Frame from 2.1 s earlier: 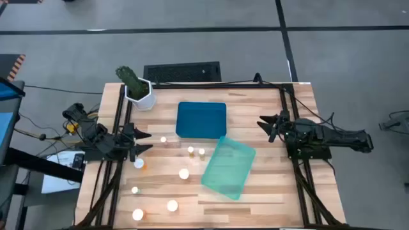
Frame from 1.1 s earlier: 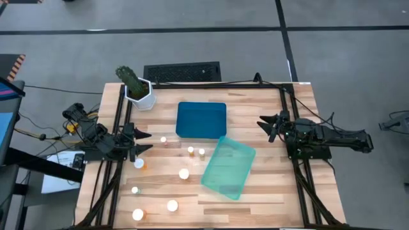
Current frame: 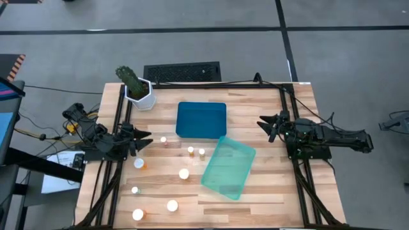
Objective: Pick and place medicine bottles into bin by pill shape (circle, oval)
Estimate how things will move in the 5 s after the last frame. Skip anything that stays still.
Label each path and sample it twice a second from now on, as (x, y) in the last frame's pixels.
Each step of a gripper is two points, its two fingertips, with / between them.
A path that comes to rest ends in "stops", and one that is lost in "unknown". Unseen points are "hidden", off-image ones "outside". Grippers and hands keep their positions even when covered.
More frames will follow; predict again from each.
robot's left gripper: (152, 133)/(153, 140) (150, 128)/(152, 134) (151, 129)/(152, 132) (140, 117)/(132, 122) (140, 119)/(136, 128) (132, 137)/(136, 148) (134, 149)/(139, 164) (138, 153)/(142, 168) (138, 155)/(142, 169) (139, 156)/(141, 169) (140, 160)/(142, 170)
robot's right gripper: (257, 122)/(260, 117) (257, 122)/(260, 117) (257, 121)/(260, 117) (258, 119)/(259, 118) (273, 105)/(270, 103) (267, 104)/(269, 97) (249, 113)/(253, 101) (244, 119)/(247, 107) stops

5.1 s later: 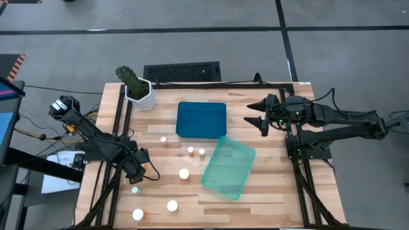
amber pill bottle with white cap: (141, 165) (148, 165) (166, 140) hidden hidden hidden hidden hidden hidden (194, 112) (194, 112)
robot's left gripper: (140, 160)/(142, 170) (142, 163)/(144, 171) (163, 137)/(168, 145) (185, 100)/(190, 108) (192, 105)/(195, 112) (194, 105)/(196, 113) (193, 106)/(195, 114) (195, 103)/(197, 112) (193, 103)/(194, 113) (178, 120)/(180, 132) (174, 150)/(176, 161)

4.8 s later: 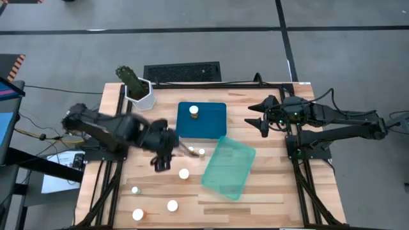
amber pill bottle with white cap: (184, 174) (184, 174) (184, 174) (184, 174) (184, 174) (184, 174) (185, 174) hidden hidden hidden (211, 113)
robot's left gripper: (173, 142)/(174, 155) (183, 160)/(183, 171) (185, 161)/(183, 178) (187, 164)/(185, 181) (187, 164)/(185, 181) (186, 169)/(184, 181) (186, 170)/(185, 179) (189, 160)/(188, 169) (201, 122)/(201, 132) (208, 104)/(209, 112) (210, 110)/(210, 118)

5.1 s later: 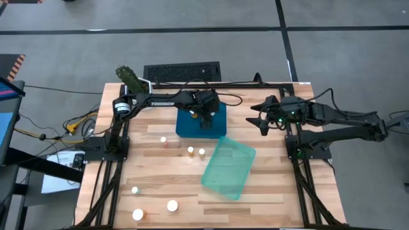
robot's left gripper: (210, 109)/(211, 117) (210, 110)/(210, 118) (210, 110)/(210, 118) (211, 108)/(211, 118) (210, 103)/(210, 115) (181, 117)/(181, 131) (156, 167)/(157, 183) (141, 199)/(142, 214) (143, 206)/(143, 221) (141, 207)/(141, 222) (139, 205)/(139, 221)

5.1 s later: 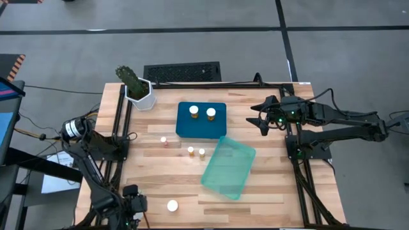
amber pill bottle with white cap: (139, 215) (140, 214) (144, 211) (155, 188) (167, 154) hidden hidden hidden hidden hidden (206, 125)
robot's left gripper: (140, 206)/(140, 221) (140, 206)/(139, 220) (142, 206)/(142, 216) (147, 194)/(149, 203) (165, 151)/(169, 158) (191, 117)/(195, 124) (205, 118)/(207, 126) (206, 119)/(208, 126) (205, 120)/(208, 127) (207, 118)/(210, 128) (199, 124)/(200, 135)

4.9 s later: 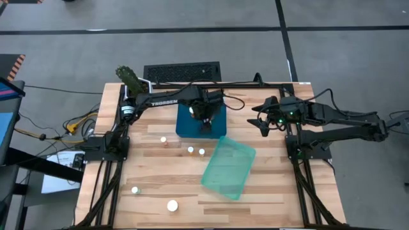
amber pill bottle with white cap: (173, 206) (173, 206) (173, 206) (173, 206) hidden (173, 206) (173, 205) (176, 180) (180, 147) (188, 116) hidden
robot's left gripper: (204, 118)/(206, 129) (182, 152)/(181, 165) (167, 189)/(164, 206) (177, 196)/(174, 214) (177, 198)/(173, 216) (175, 199)/(172, 215) (175, 198)/(173, 210) (172, 185)/(171, 196) (180, 139)/(183, 148) (186, 114)/(190, 121) (191, 120)/(194, 128)

